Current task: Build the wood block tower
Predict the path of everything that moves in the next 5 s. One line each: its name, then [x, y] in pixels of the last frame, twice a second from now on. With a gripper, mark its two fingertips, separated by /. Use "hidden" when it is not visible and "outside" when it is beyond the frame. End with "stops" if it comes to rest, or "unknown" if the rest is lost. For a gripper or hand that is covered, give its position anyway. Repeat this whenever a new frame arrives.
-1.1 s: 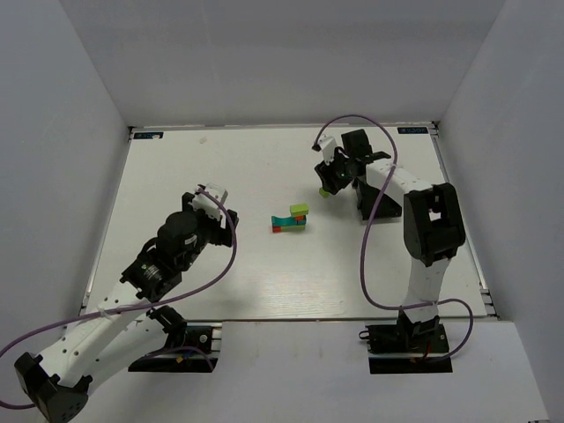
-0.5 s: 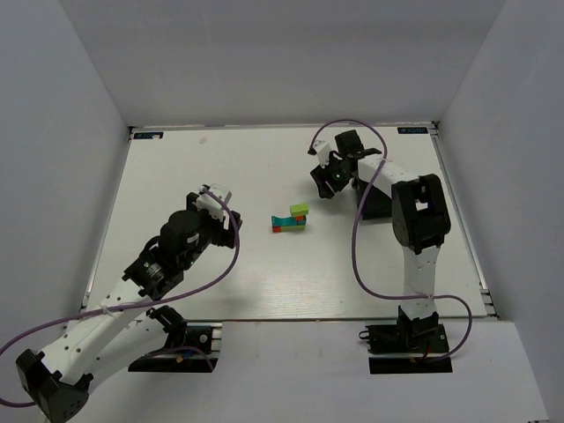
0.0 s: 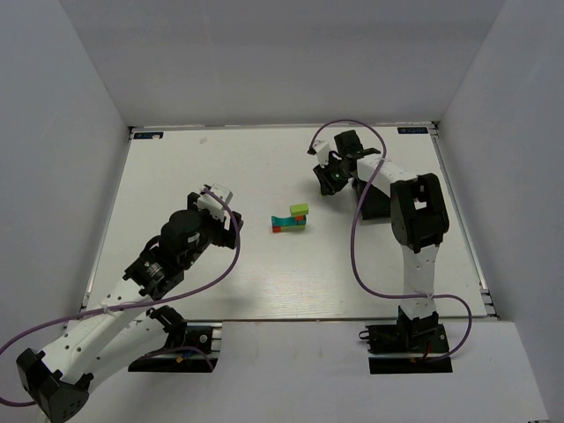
small lime green cube: hidden [323, 181] [308, 184] [298, 197] [297, 202] stops
robot's right gripper: [323, 193]/[327, 189] [325, 176]/[328, 170] [308, 191]/[308, 184] [300, 203]/[299, 196] [298, 206]/[297, 200] stops

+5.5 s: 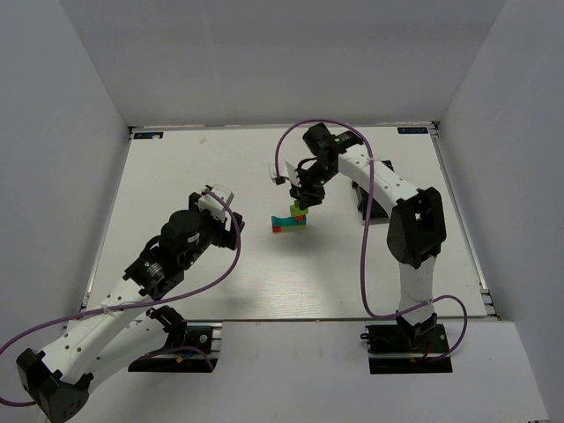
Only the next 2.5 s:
robot's left gripper: [219, 209]/[243, 222] [219, 209]/[243, 222] [219, 209]/[243, 222] [218, 208]/[244, 222] [225, 209]/[250, 228] [232, 200]/[257, 217]
robot's right gripper: [300, 209]/[298, 201] [301, 215]/[297, 196] [302, 215]/[297, 191] [328, 220]/[329, 193] [336, 240]/[351, 217] [338, 224]/[359, 203]

